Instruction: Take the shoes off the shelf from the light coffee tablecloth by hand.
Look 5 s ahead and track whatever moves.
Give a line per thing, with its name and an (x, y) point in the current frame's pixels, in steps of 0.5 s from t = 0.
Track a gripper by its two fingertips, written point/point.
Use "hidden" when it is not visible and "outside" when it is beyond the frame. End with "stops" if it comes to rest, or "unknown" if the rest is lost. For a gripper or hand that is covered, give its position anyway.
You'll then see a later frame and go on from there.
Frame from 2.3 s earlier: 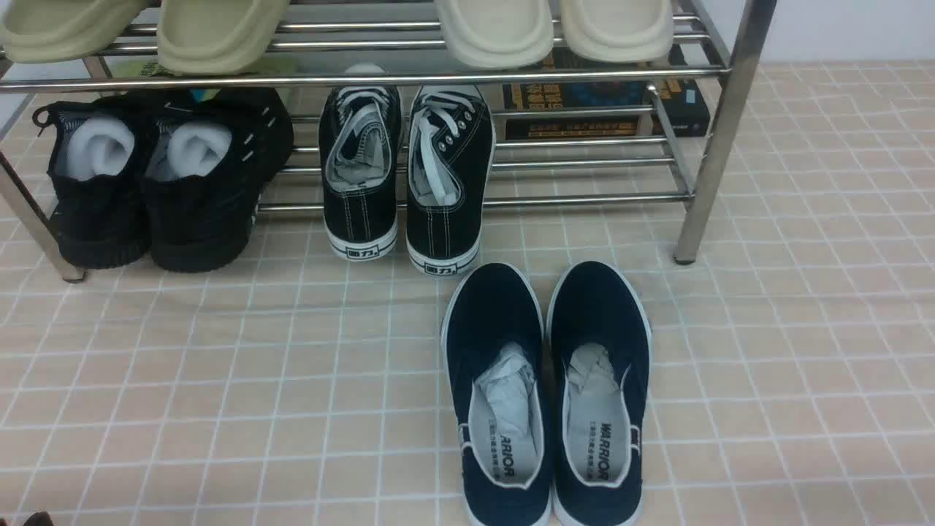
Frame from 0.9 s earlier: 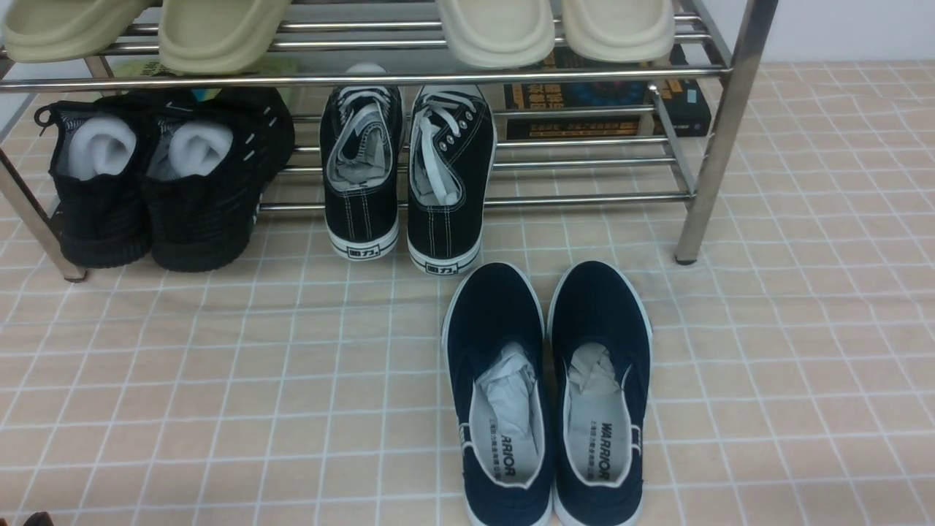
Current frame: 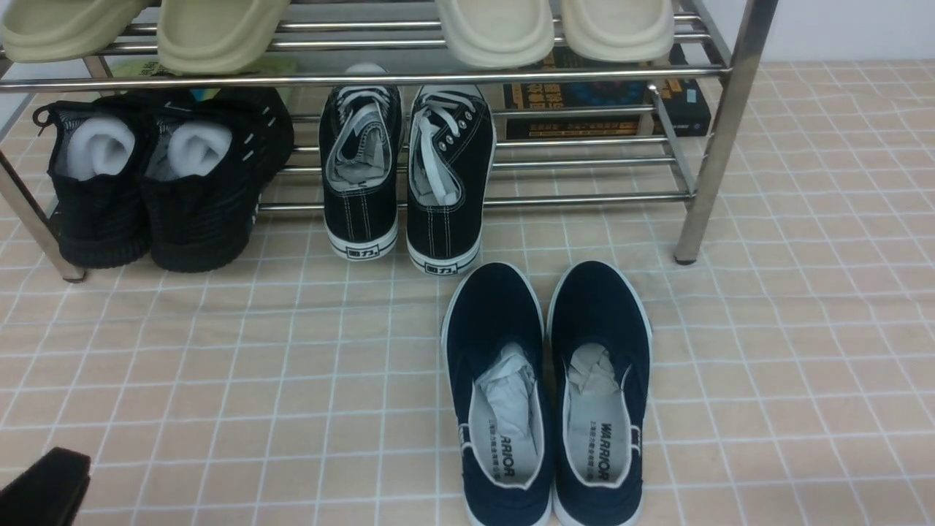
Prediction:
black knit sneaker: (114, 178) (114, 178) (114, 178) (114, 178) (114, 178) (115, 180) (107, 181) (62, 179) (6, 186) (35, 380) (56, 374)
robot's left gripper: (73, 481)/(73, 467) outside outside outside (21, 195)/(57, 158) (51, 217)/(81, 179) (71, 208)/(72, 206) outside outside outside outside

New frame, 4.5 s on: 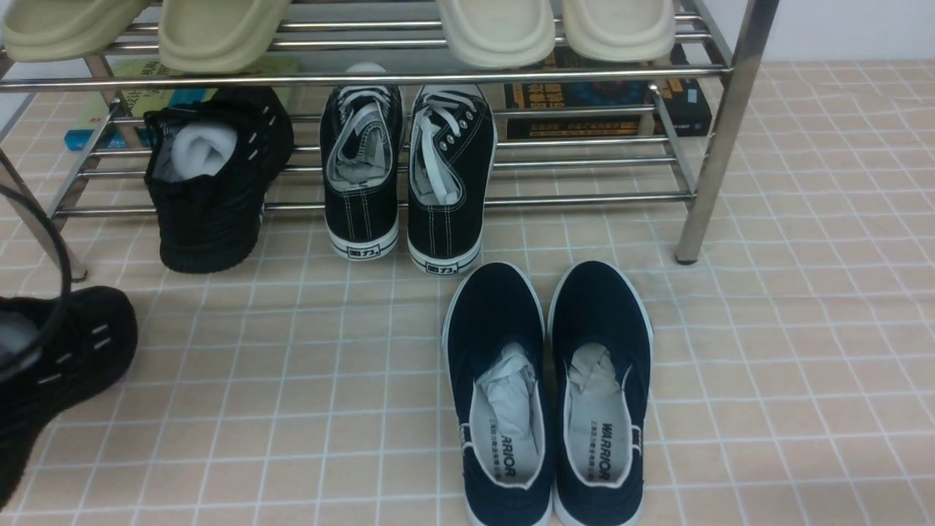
black knit sneaker: (35, 380) (56, 374) (56, 399) (62, 406) (69, 413) stops
black knit sneaker: (216, 178) (216, 178) (216, 178) (216, 178) (216, 178) (216, 178) (216, 178) (216, 178) (200, 178) (160, 176) (123, 195)
robot's left gripper: outside outside outside outside outside (16, 216)/(17, 215) (87, 172)/(106, 165) (121, 190)/(170, 162) (156, 205)/(175, 194) (119, 166)/(121, 166) (13, 186)/(16, 185)

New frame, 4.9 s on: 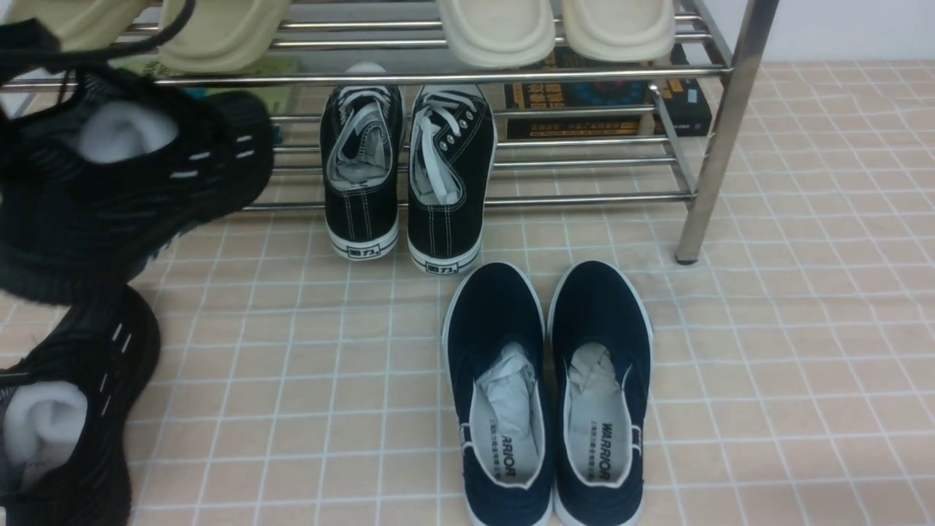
black knit sneaker: (120, 181) (147, 284) (171, 355) (190, 388) (200, 406) stops
robot's left gripper: (21, 171)/(23, 170) (76, 342)/(79, 339) (99, 361)/(102, 357) (114, 360)/(129, 343) (113, 342)/(146, 320) (23, 324)/(23, 324) (60, 423)/(61, 423) (45, 473)/(49, 473) (5, 474)/(12, 474) outside outside

